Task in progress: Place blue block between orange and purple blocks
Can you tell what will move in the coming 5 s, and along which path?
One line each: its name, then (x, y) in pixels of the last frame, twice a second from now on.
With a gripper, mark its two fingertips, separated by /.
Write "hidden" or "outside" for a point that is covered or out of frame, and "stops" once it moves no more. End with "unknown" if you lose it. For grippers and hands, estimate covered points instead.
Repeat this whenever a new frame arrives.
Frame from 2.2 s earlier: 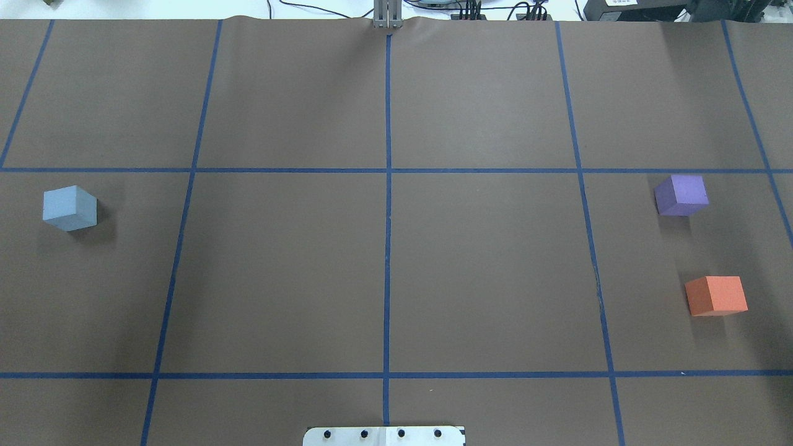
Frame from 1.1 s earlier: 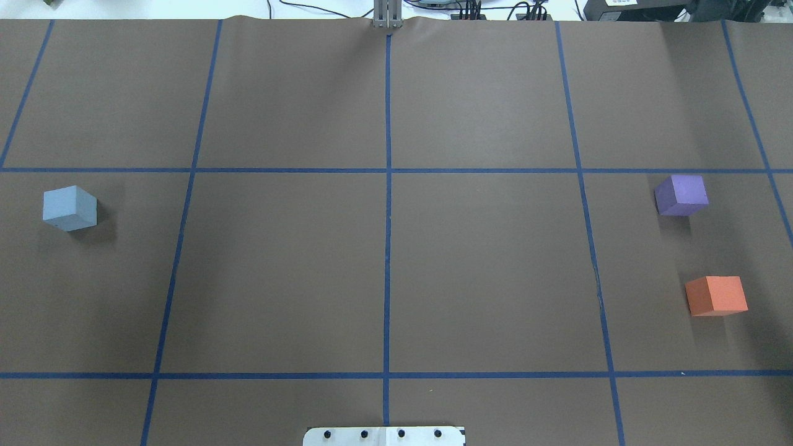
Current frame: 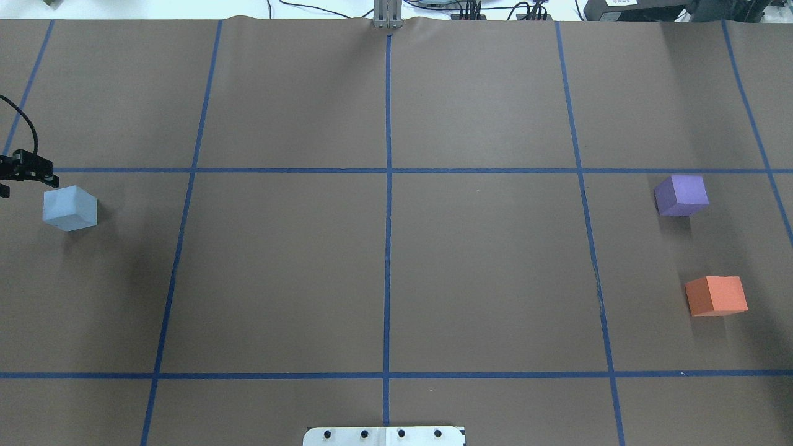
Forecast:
light blue block: (69, 208) (69, 208) (71, 207) (90, 199) (159, 171) (287, 197) (360, 233) (378, 249) stops
robot's left gripper: (9, 192)/(55, 184) (38, 207)/(83, 200) (55, 219)/(99, 215) (82, 211)/(109, 209) (149, 183)/(175, 183) (280, 208)/(307, 209) (359, 250)/(386, 251) (367, 257)/(399, 258) (355, 232)/(404, 235) (223, 172)/(275, 184) (2, 125)/(50, 147)
robot's right gripper: outside outside outside outside outside outside outside outside outside (735, 182)/(781, 179) (592, 179)/(640, 181)

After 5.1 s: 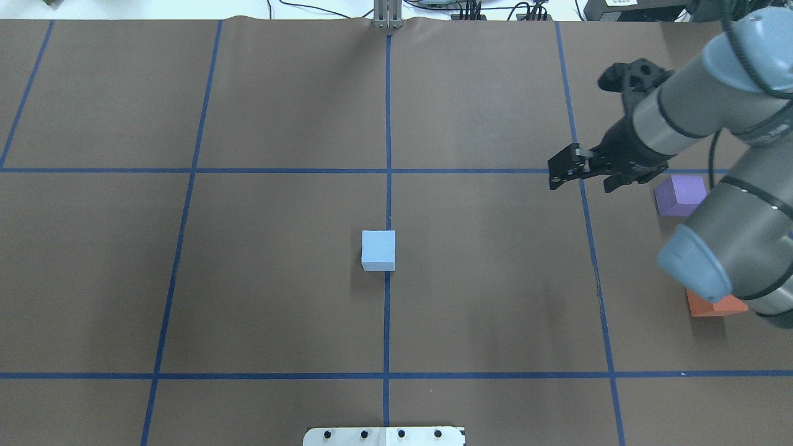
light blue block: (378, 250) (378, 250) (378, 250) (378, 250) (378, 250) (381, 247) (408, 226) (489, 197) (602, 185) (655, 209) (708, 232)
robot's right gripper: (553, 185)/(603, 187) (425, 210)/(477, 210) (366, 220)/(414, 218) (362, 228)/(409, 227) (357, 244)/(404, 242) (364, 257)/(399, 255) (392, 232)/(421, 231) (481, 194)/(512, 192) (608, 189)/(638, 188) (677, 223)/(705, 222) (694, 238)/(720, 238)

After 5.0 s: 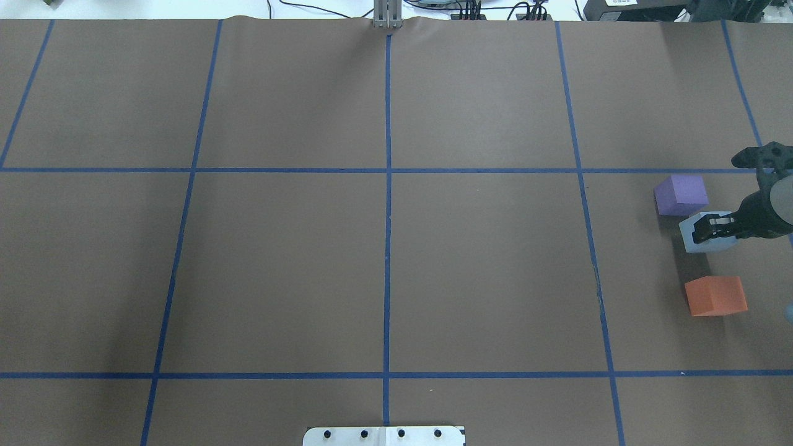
light blue block: (708, 232) (702, 237) (691, 243) stops
robot's right gripper: (694, 238)/(720, 238) (689, 243)/(715, 243) (679, 245)/(711, 244) (716, 235)/(761, 230) outside outside outside outside outside outside outside

